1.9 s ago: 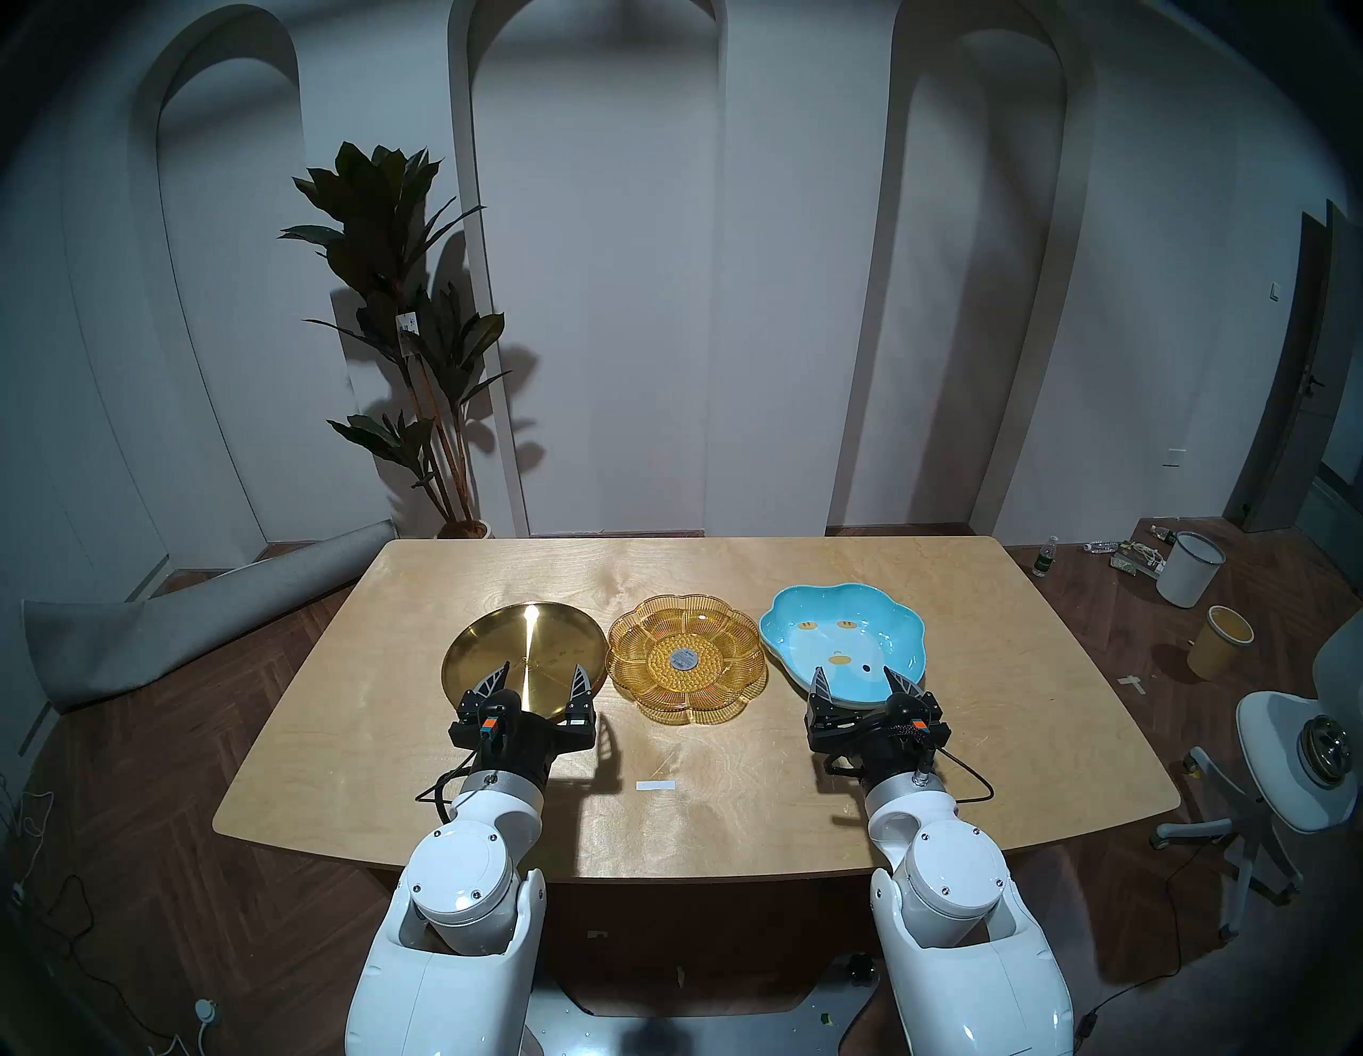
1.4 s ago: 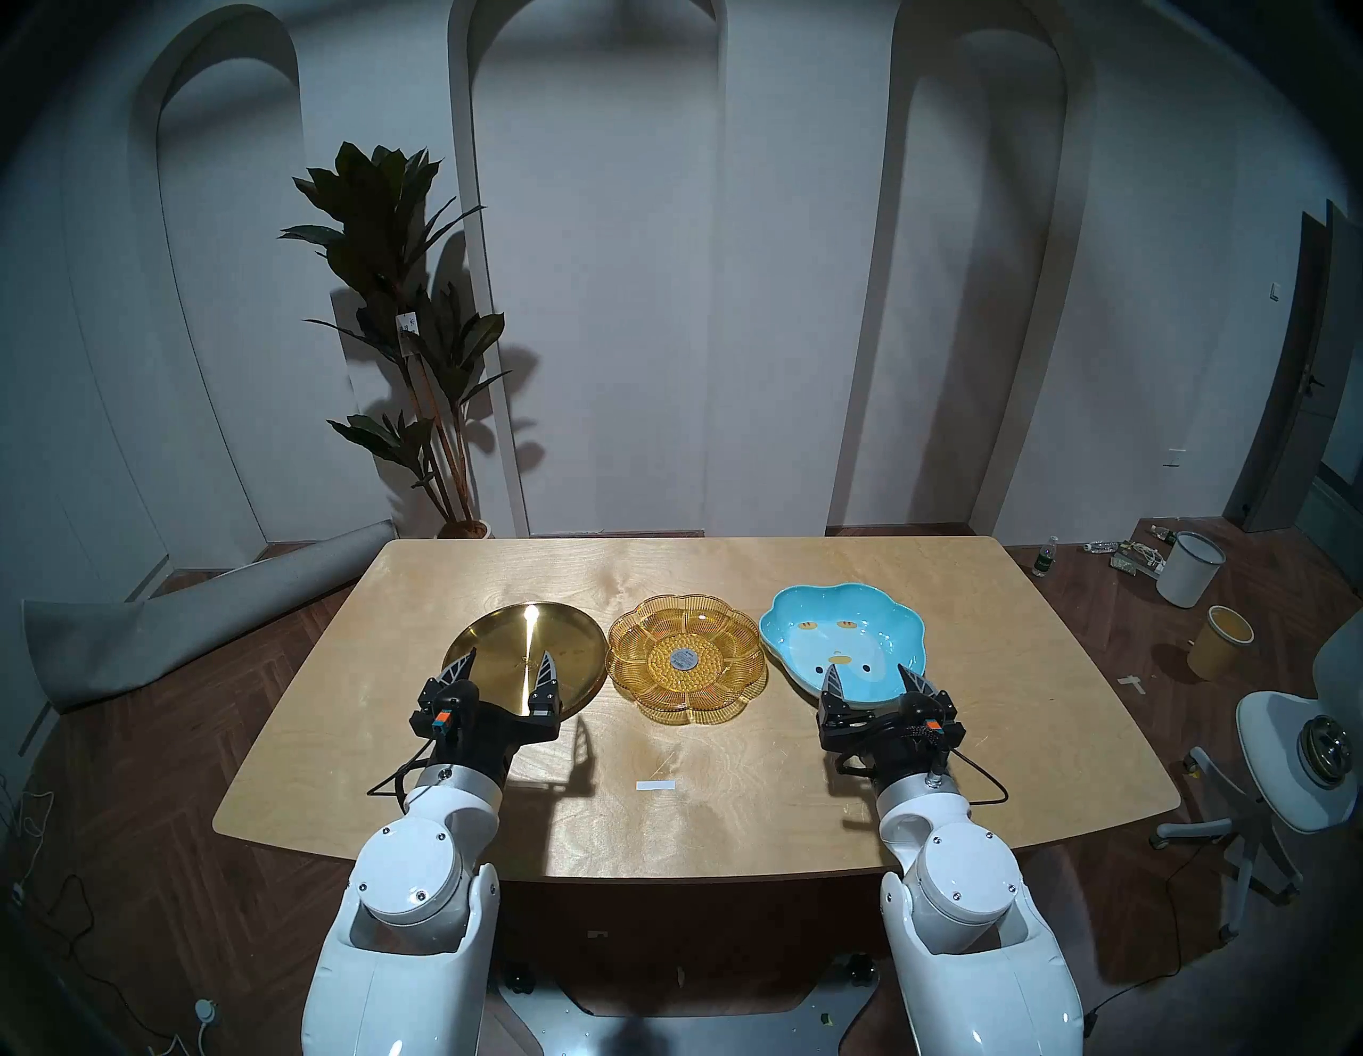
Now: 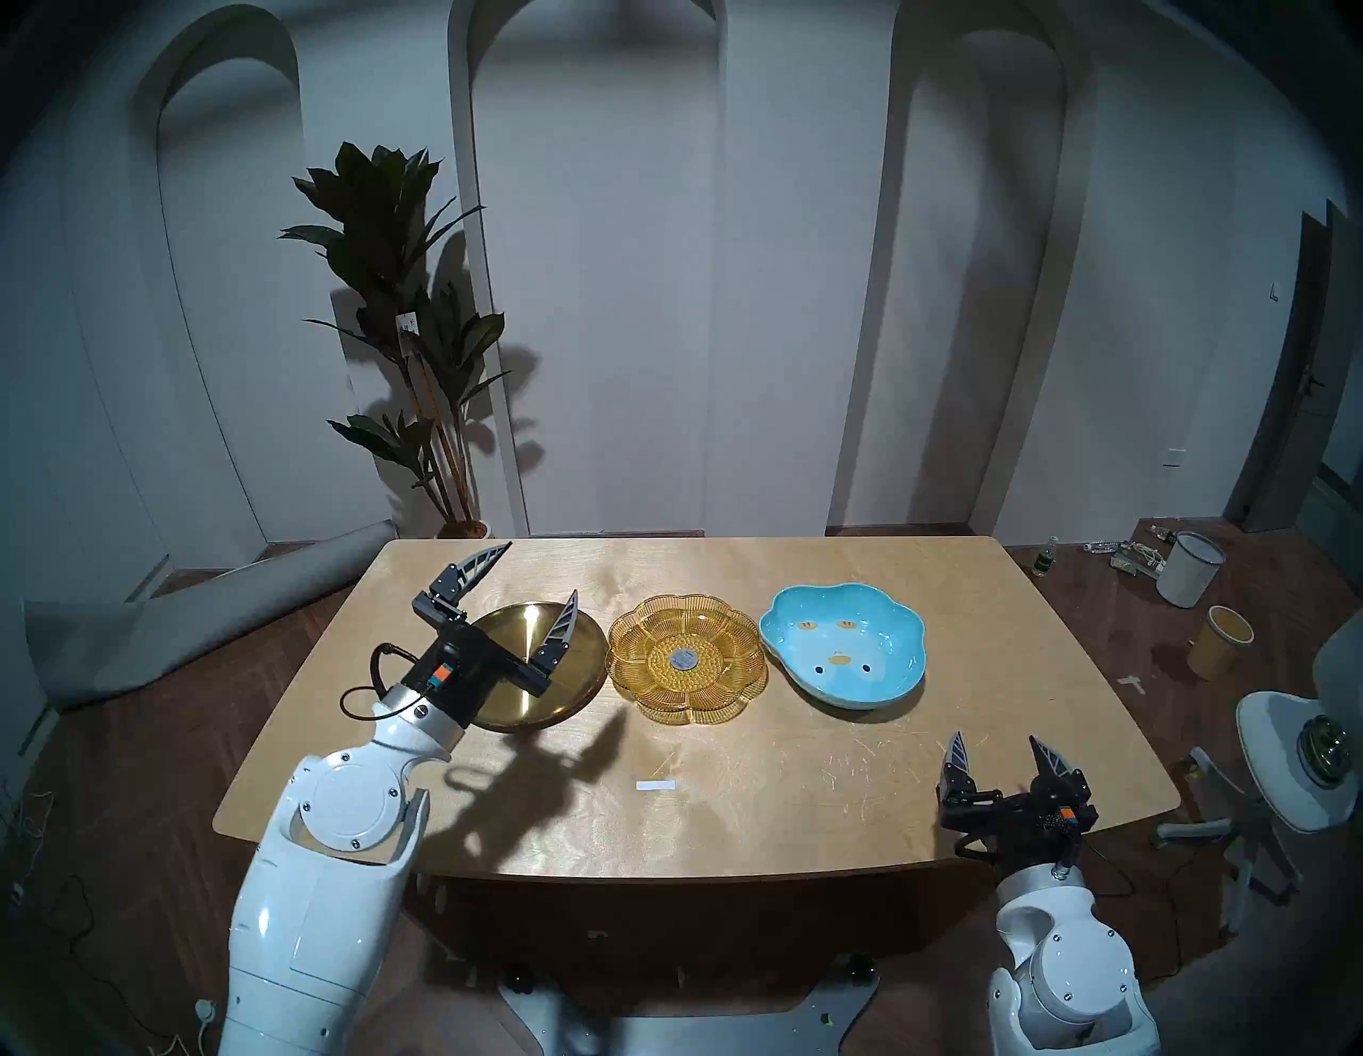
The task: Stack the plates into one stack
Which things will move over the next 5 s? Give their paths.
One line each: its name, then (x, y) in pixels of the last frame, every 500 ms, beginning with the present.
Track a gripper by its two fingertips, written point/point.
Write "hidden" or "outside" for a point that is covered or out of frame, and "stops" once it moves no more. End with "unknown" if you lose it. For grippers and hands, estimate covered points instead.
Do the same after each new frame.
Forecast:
robot's left gripper: (507, 550)/(569, 594) (523, 542)/(572, 599) (583, 568)/(604, 637) (609, 594)/(597, 654) (619, 619)/(594, 668) (630, 610)/(604, 655) (639, 632)/(608, 669) (639, 631)/(605, 661) (643, 632)/(607, 652) (641, 616)/(610, 633) (629, 603)/(608, 631)

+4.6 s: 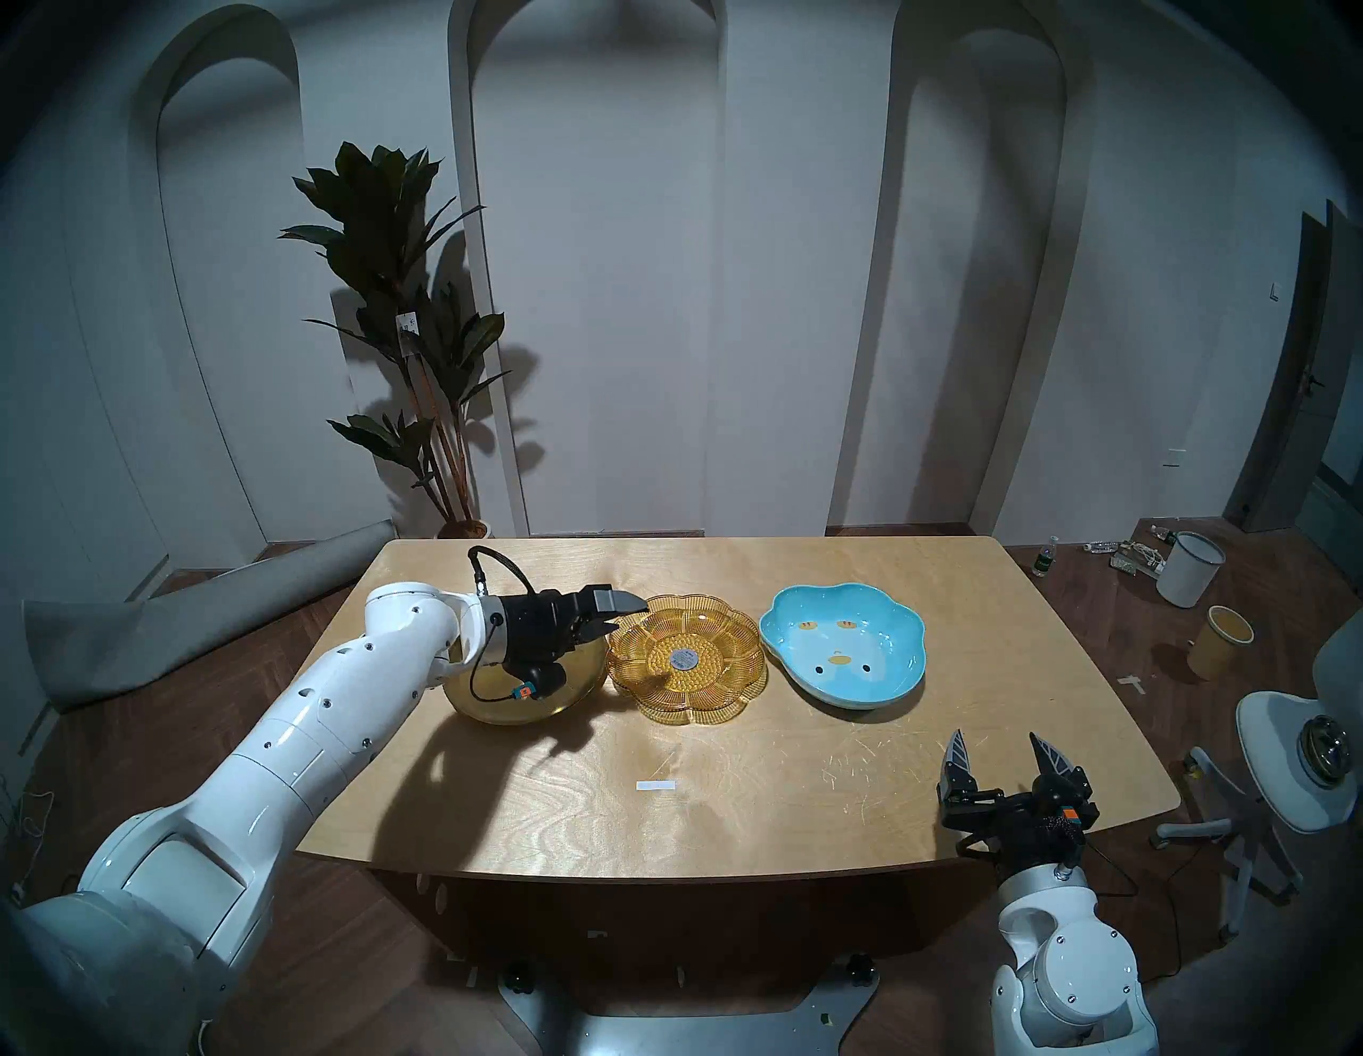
robot's left gripper: (639, 611)/(616, 628) (630, 614)/(607, 641) (645, 626)/(618, 647) (651, 588)/(628, 609) (632, 604)/(604, 612) (631, 623)/(602, 625) (631, 639)/(604, 637) (643, 643)/(616, 637) (645, 647)/(615, 642) (655, 658)/(625, 650) (657, 672)/(626, 661)

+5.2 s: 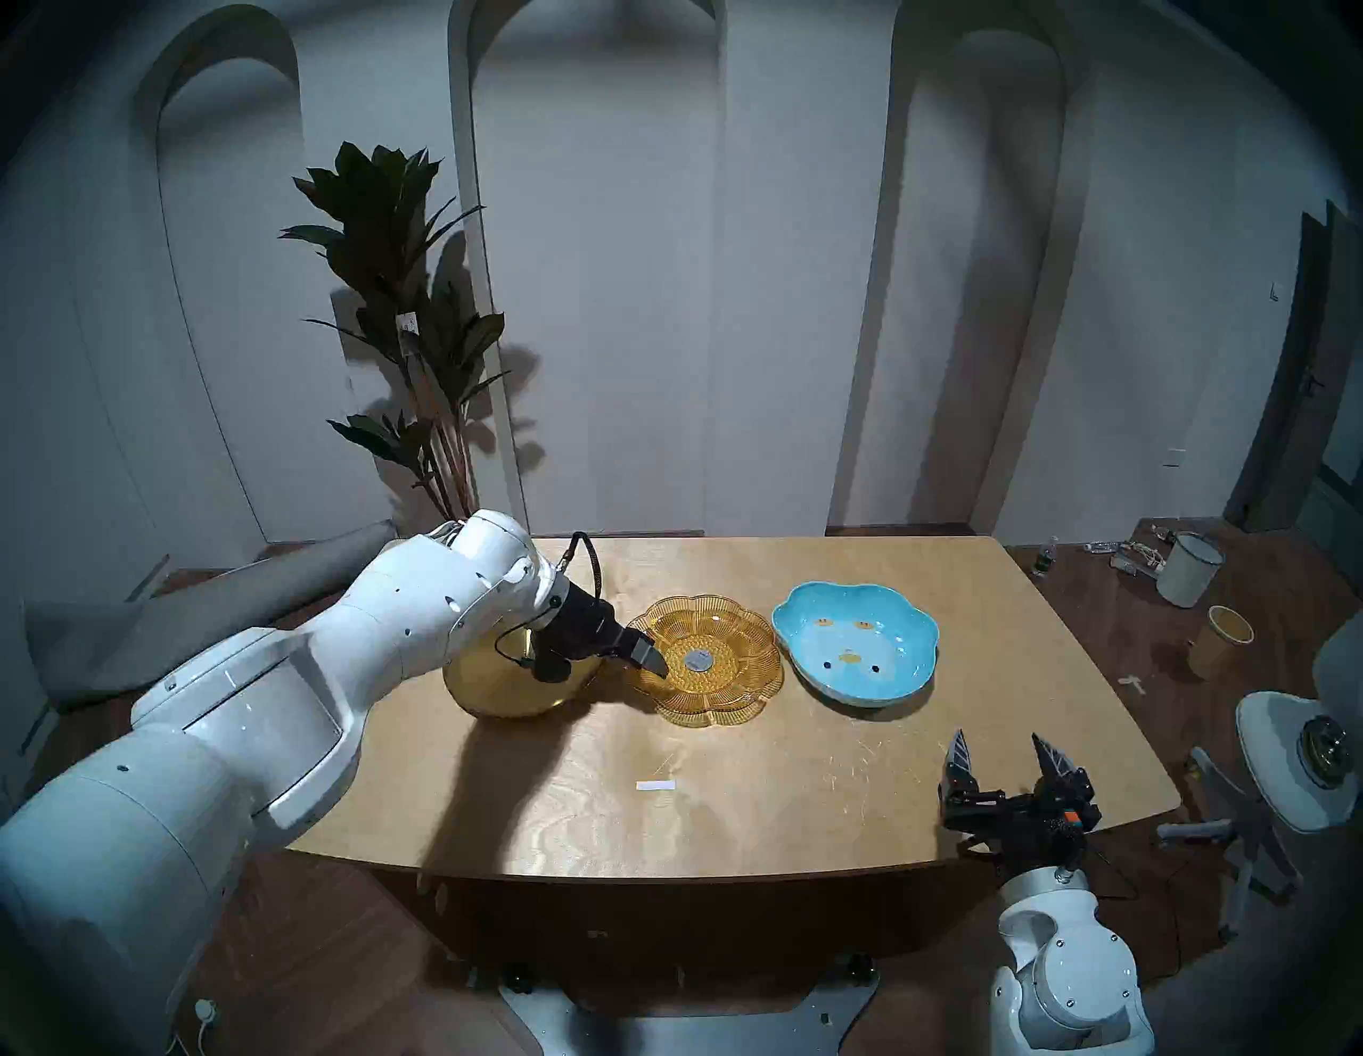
amber flower-shaped plate: (703, 660) (716, 660) (720, 660) (700, 653) (672, 629) (635, 601) (594, 578) (552, 583) (535, 613) (524, 637) (520, 642)
robot's left gripper: (662, 676)/(629, 666) (668, 680)/(634, 673) (647, 673)/(646, 672) (635, 658)/(634, 658) (601, 602)/(600, 602) (568, 585)/(567, 585) (530, 569)/(528, 569) (483, 588)/(482, 588) (465, 617)/(463, 618) (452, 642)/(451, 642) (446, 652)/(445, 653)

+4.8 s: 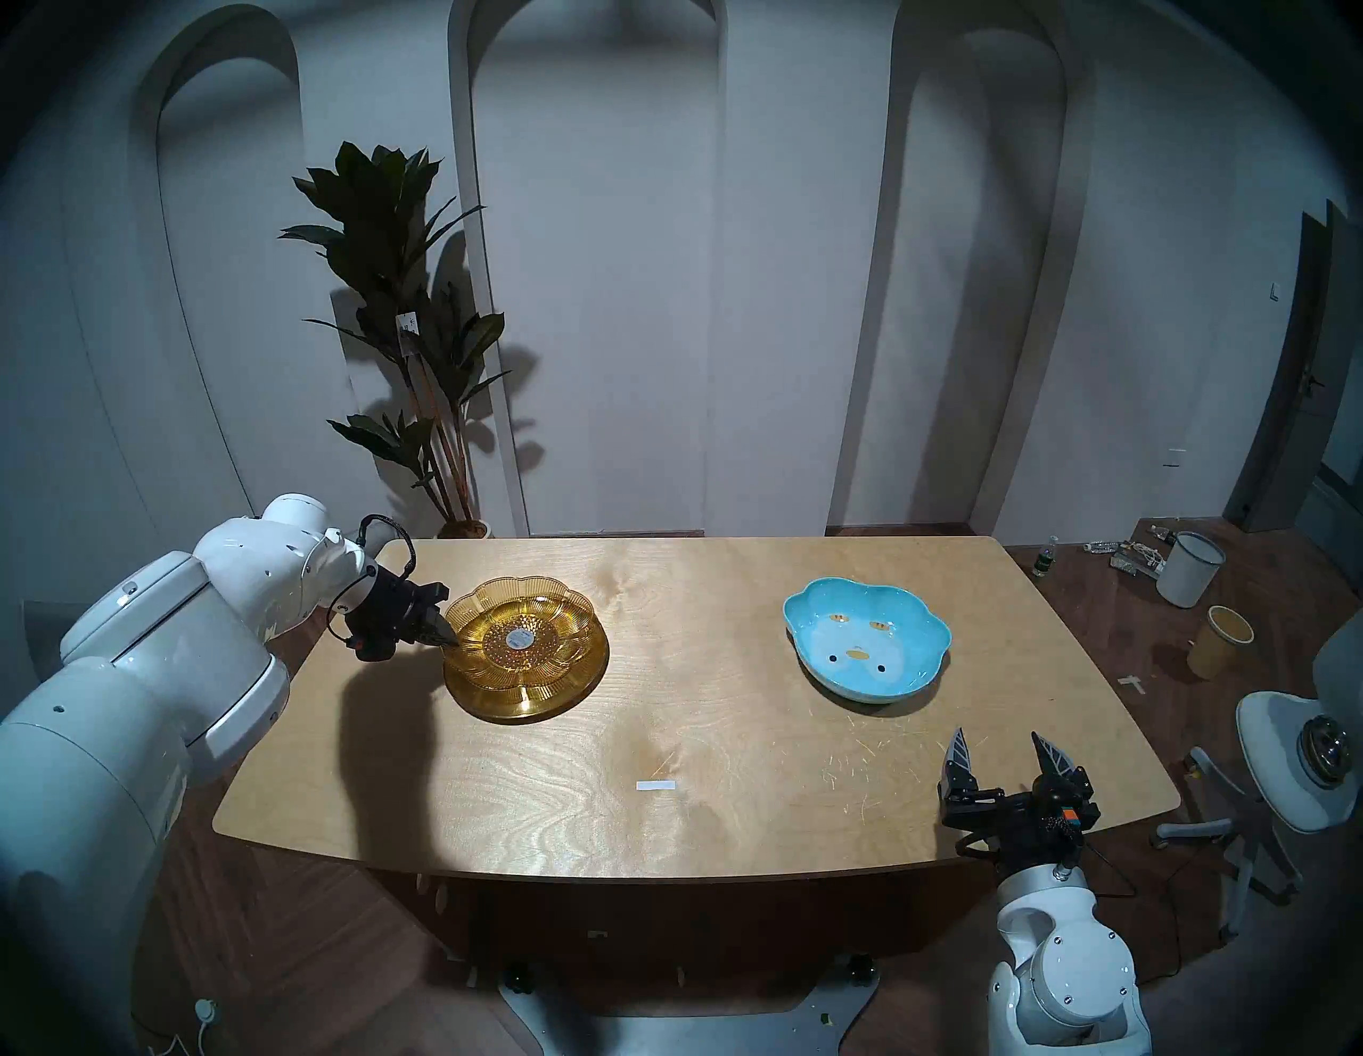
robot's left gripper: (449, 648)/(447, 649) (445, 656)/(443, 656) (444, 661)/(442, 661) (443, 662)/(442, 662) (461, 657)/(448, 660) (477, 651)/(437, 660) (469, 638)/(429, 646) (479, 545)/(447, 567) (487, 454)/(480, 497) (462, 411)/(484, 454) (413, 382)/(453, 411)
robot's right gripper: (1025, 730)/(953, 727) (1025, 730)/(952, 727) (1025, 730)/(952, 727) (1025, 730)/(952, 727) (1024, 730)/(952, 727) (1024, 730)/(952, 727) (1024, 730)/(952, 727) (1024, 730)/(952, 727) (1024, 730)/(952, 727) (1041, 712)/(968, 709) (1065, 700)/(997, 686)

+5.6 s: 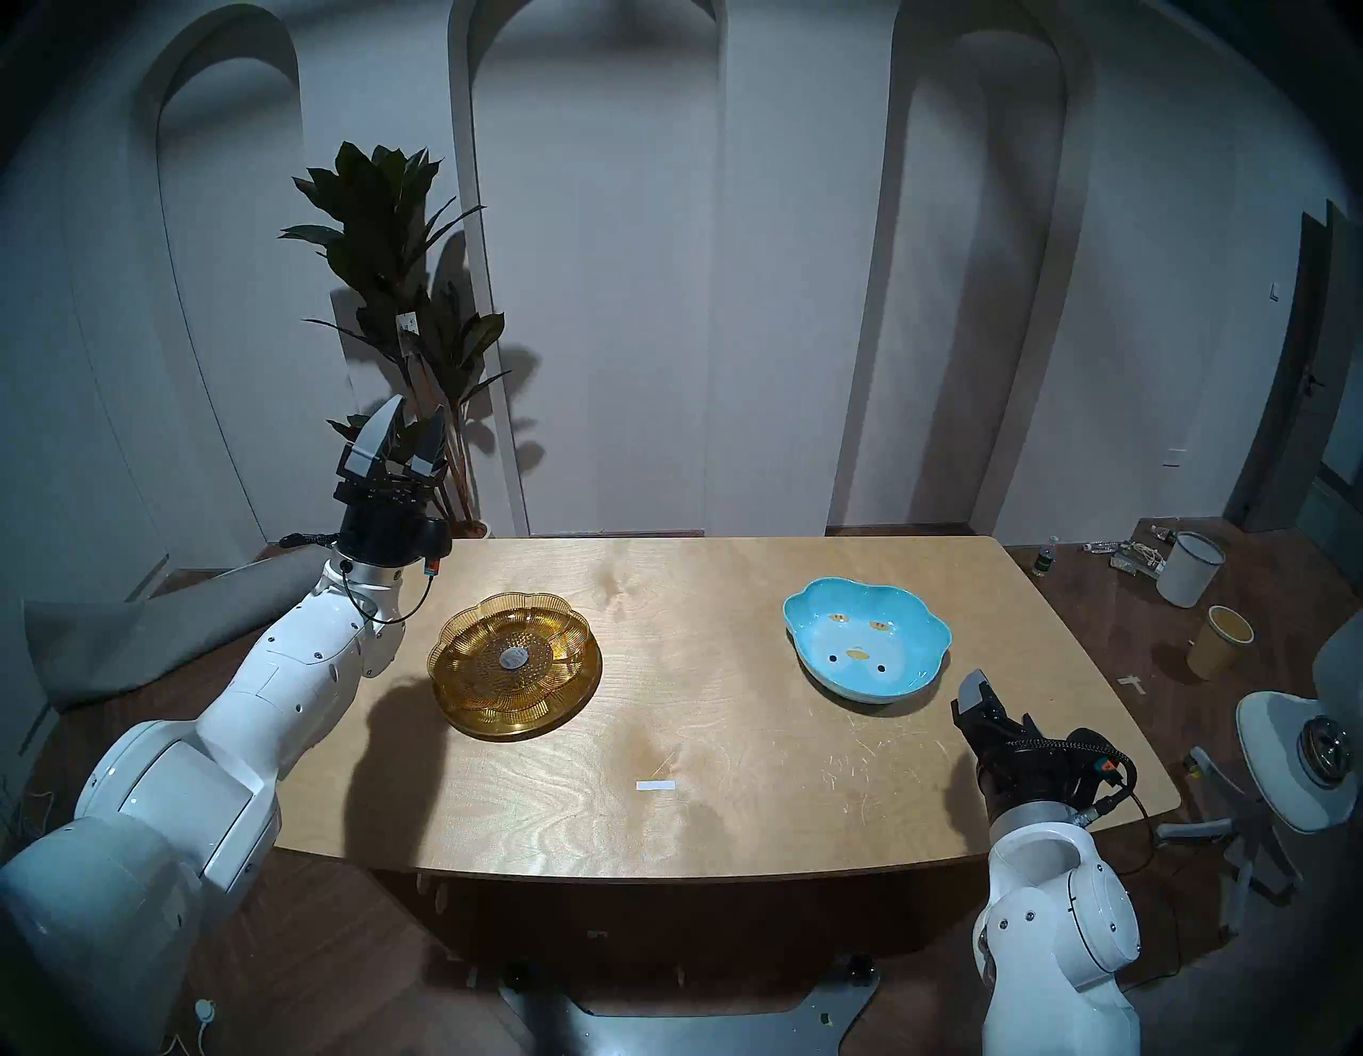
robot's left gripper: (392, 400)/(432, 410) (447, 420)/(466, 430) (459, 407)/(459, 425) (451, 389)/(446, 417) (452, 385)/(448, 418) (452, 388)/(451, 423) (461, 401)/(460, 436) (460, 413)/(460, 448) (463, 416)/(462, 450) (469, 419)/(468, 453) (487, 423)/(486, 457)
robot's right gripper: (1015, 709)/(969, 667) (1030, 731)/(988, 680) (1044, 742)/(1012, 686) (987, 701)/(970, 643) (965, 686)/(961, 625) (929, 692)/(921, 630) (926, 717)/(919, 656) (913, 700)/(910, 641) (895, 706)/(897, 648) (892, 697)/(907, 639) (909, 692)/(931, 634)

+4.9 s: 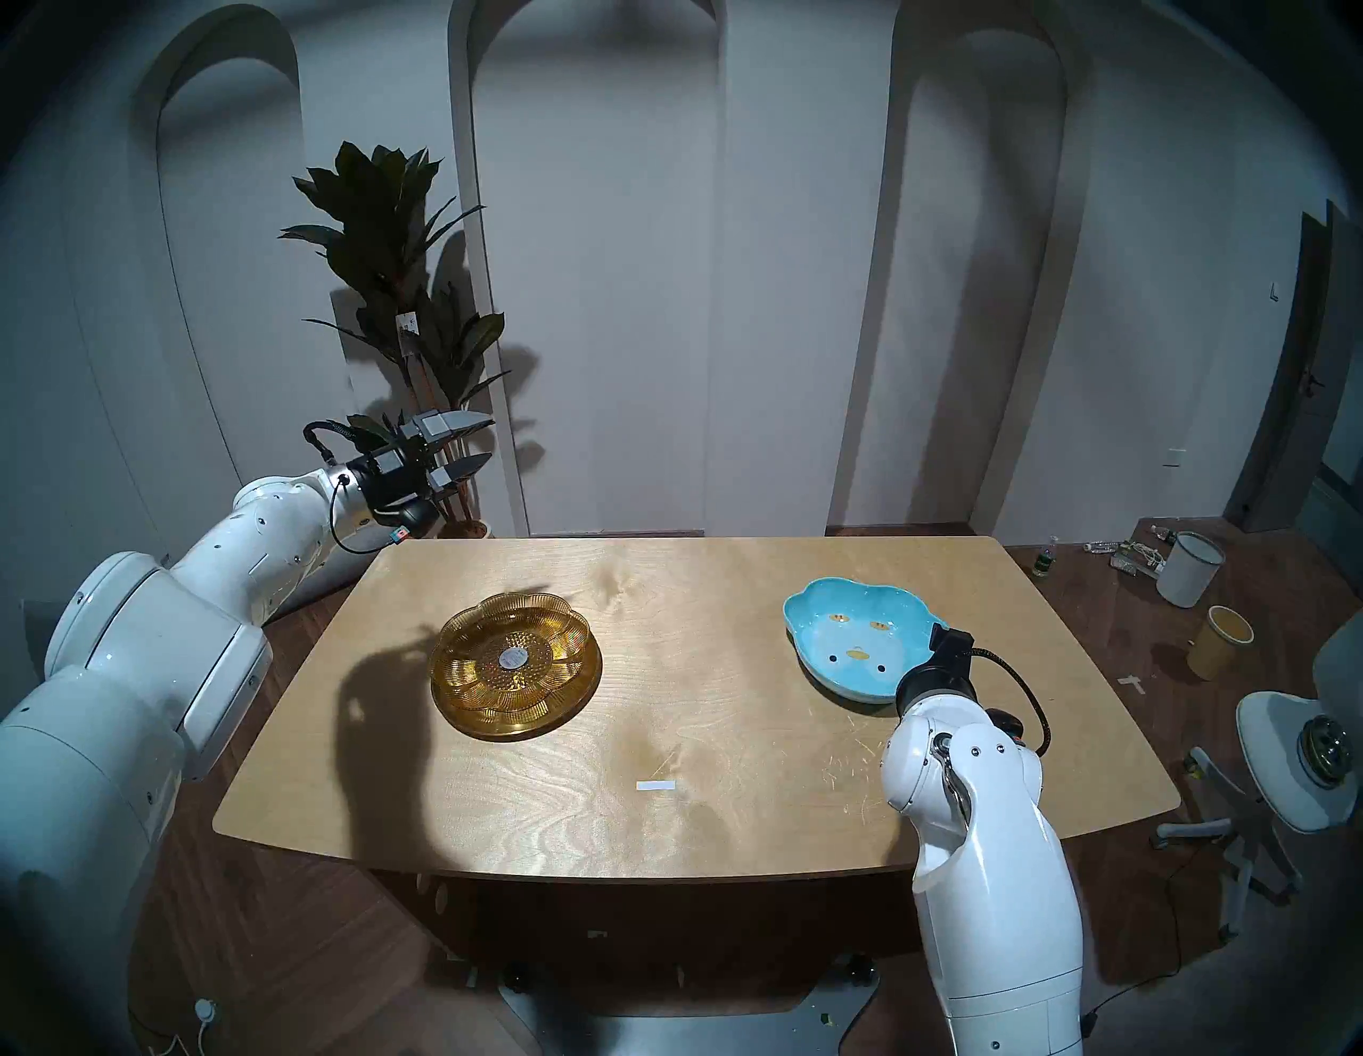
blue scalloped plate: (867, 639) (867, 639) (867, 639) (867, 639) (867, 639) (867, 639) (873, 635) (894, 610) (851, 565) (738, 539) (647, 517)
robot's left gripper: (483, 421)/(482, 455) (496, 426)/(493, 460) (483, 425)/(480, 458) (480, 426)/(478, 459) (485, 432)/(483, 465) (489, 434)/(486, 466) (505, 440)/(502, 472) (510, 442)/(507, 474) (507, 443)/(503, 477) (486, 424)/(482, 460) (453, 413)/(447, 451)
robot's right gripper: (908, 692)/(929, 634) (912, 684)/(937, 627) (871, 679)/(890, 619) (862, 708)/(870, 645) (885, 715)/(895, 656) (877, 705)/(892, 649) (868, 701)/(883, 655) (861, 670)/(861, 668) (820, 621)/(820, 619) (715, 616)/(716, 614) (616, 586)/(616, 584)

